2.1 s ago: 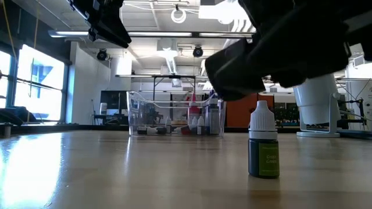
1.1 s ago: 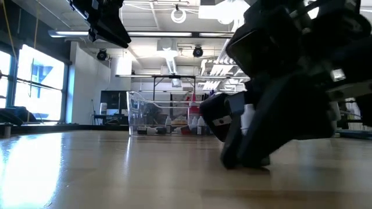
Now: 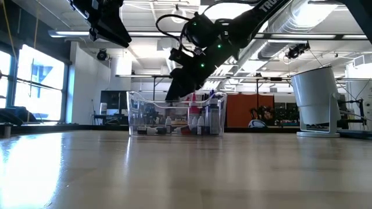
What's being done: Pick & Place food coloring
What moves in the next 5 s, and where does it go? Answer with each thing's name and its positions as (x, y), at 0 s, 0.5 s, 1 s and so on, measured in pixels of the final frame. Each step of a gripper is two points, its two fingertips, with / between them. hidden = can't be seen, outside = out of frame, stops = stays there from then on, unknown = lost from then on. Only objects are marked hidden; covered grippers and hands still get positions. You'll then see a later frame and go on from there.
robot's left gripper: (129, 46)/(131, 42) (129, 45)/(132, 41) (115, 45)/(116, 41) (90, 30)/(89, 25) (91, 54)/(87, 50) (88, 74)/(85, 70) stops
robot's right gripper: (165, 100)/(166, 100) (166, 101)/(168, 99) (180, 30)/(182, 29) (259, 17)/(260, 18) (286, 36)/(284, 38) (292, 34)/(290, 35) stops

